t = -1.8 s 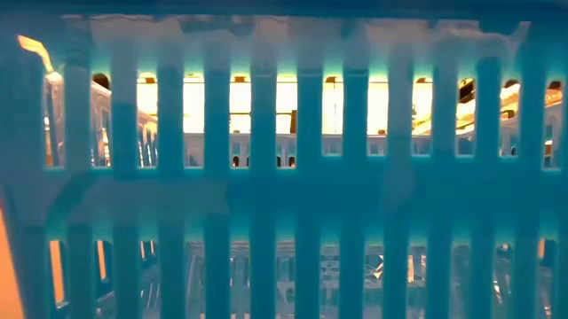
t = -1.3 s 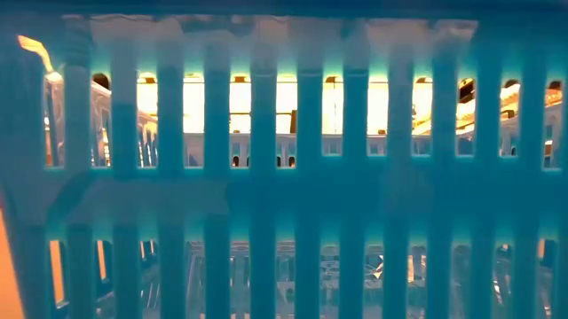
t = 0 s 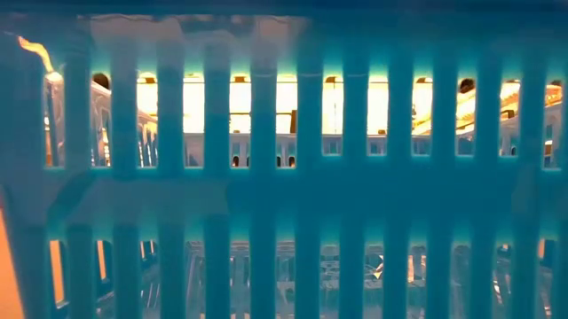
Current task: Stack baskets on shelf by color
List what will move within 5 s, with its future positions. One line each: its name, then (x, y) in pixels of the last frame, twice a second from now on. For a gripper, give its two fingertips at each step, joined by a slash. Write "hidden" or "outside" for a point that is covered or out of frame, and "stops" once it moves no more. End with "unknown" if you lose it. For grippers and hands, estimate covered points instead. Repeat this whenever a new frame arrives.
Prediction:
left gripper: (120, 89)/(120, 80) (115, 86)/(115, 78) (109, 78)/(109, 69) (121, 74)/(121, 65) (146, 86)/(145, 75) (164, 98)/(162, 85) (145, 92)/(144, 80) (146, 81)/(145, 70) (186, 77)/(185, 66) (212, 81)/(210, 70) (219, 86)/(217, 75)
right gripper: (453, 87)/(463, 92) (455, 77)/(467, 83) (444, 91)/(459, 101) (434, 93)/(456, 104) (432, 98)/(456, 107) (429, 93)/(451, 98) (436, 71)/(459, 77) (452, 100)/(470, 100) (449, 89)/(470, 89) (438, 62)/(465, 66) (420, 83)/(448, 85)

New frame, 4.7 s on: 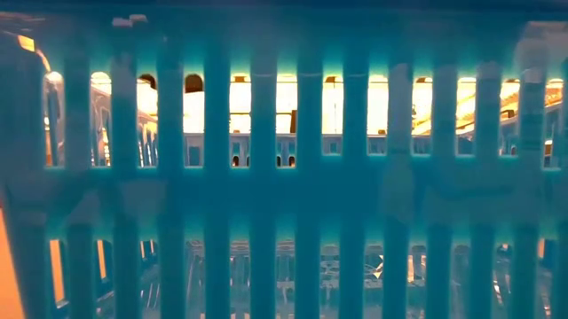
left gripper: (217, 84)/(216, 74) (220, 87)/(218, 76) (223, 92)/(221, 81) (225, 98)/(223, 87) (227, 111)/(225, 100) (232, 120)/(229, 112) (237, 123)/(233, 117) stops
right gripper: (435, 62)/(461, 66) (410, 97)/(439, 97) (405, 109)/(424, 120) (432, 125)/(475, 131) (457, 132)/(494, 133) (472, 146)/(499, 147) (482, 156)/(500, 159) (488, 159)/(495, 161) (471, 140)/(478, 141) (461, 132)/(467, 133) (459, 142)/(465, 143)

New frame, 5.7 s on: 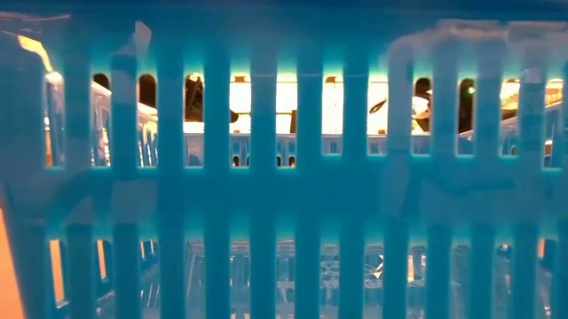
blue plastic basket: hidden hidden hidden hidden hidden hidden hidden (519, 115) (377, 105) hidden (368, 122)
left gripper: (238, 120)/(234, 113) (238, 121)/(234, 114) (238, 121)/(234, 115) (246, 95)/(242, 89) (253, 78)/(249, 69) (250, 72)/(246, 63) (252, 77)/(248, 68) (255, 79)/(251, 70) (256, 80)/(252, 71) (257, 82)/(254, 73) (259, 85)/(256, 76)
right gripper: (457, 155)/(463, 156) (454, 148)/(465, 149) (451, 142)/(467, 142) (439, 89)/(455, 92) (528, 93)/(550, 102) (525, 127)/(544, 131) (534, 124)/(549, 128) (551, 102)/(559, 104) (439, 75)/(446, 77) (399, 58)/(406, 59) (373, 111)/(379, 113)

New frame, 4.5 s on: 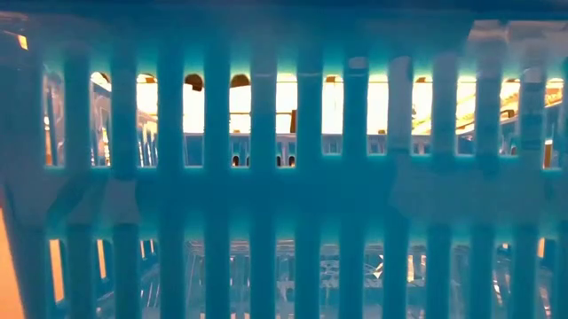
left gripper: (257, 82)/(254, 73) (259, 85)/(256, 76) (260, 87)/(256, 78) (260, 89)/(257, 80) (261, 90)/(257, 82) (261, 90)/(257, 82) (254, 80)/(251, 71) (242, 63)/(239, 54) (247, 77)/(243, 69) (251, 89)/(248, 81) (241, 67)/(237, 58)
right gripper: (399, 58)/(406, 59) (373, 111)/(379, 113) (388, 127)/(395, 128) (403, 142)/(410, 144) (411, 150)/(420, 151) (392, 125)/(407, 128) (380, 110)/(399, 113) outside outside outside outside

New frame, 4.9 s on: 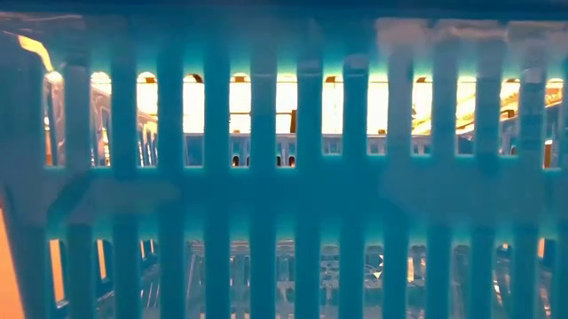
left gripper: (240, 66)/(236, 58) (244, 71)/(241, 62) (249, 75)/(246, 66) (244, 82)/(241, 73) (233, 90)/(230, 81) (228, 98)/(225, 90) (234, 108)/(230, 100) (239, 117)/(236, 110) (234, 105)/(231, 98) (218, 67)/(215, 58) (213, 43)/(209, 35)
right gripper: outside outside outside outside outside (347, 75)/(355, 76) (339, 103)/(349, 104) (331, 130)/(343, 131) (330, 133)/(345, 132) (335, 112)/(351, 110) outside

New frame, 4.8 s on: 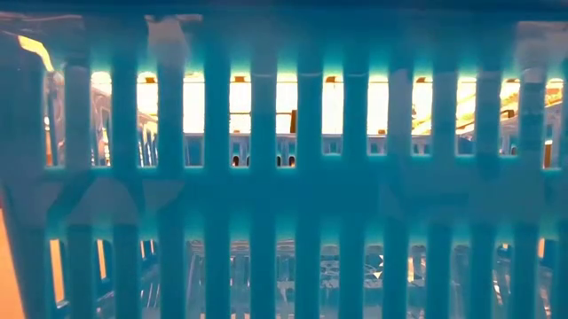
blue plastic basket: (304, 182) (304, 182) (314, 152) (319, 135) hidden (364, 62) (387, 117) (396, 142) (396, 148) (398, 155) (398, 158)
left gripper: (213, 49)/(209, 40) (213, 35)/(209, 27) (214, 25)/(212, 18) (215, 18)/(214, 11) (218, 24)/(216, 13) (221, 37)/(218, 19) (222, 35)/(218, 17) (223, 36)/(219, 18) (224, 39)/(222, 22) (225, 44)/(225, 27) (229, 52)/(230, 36)
right gripper: outside (453, 106)/(500, 120) (491, 95)/(516, 101) (515, 89)/(525, 90) outside (389, 63)/(393, 66) (411, 113)/(415, 114) (421, 137)/(425, 138) (420, 141)/(425, 143) (411, 139)/(419, 143) (396, 137)/(413, 144)

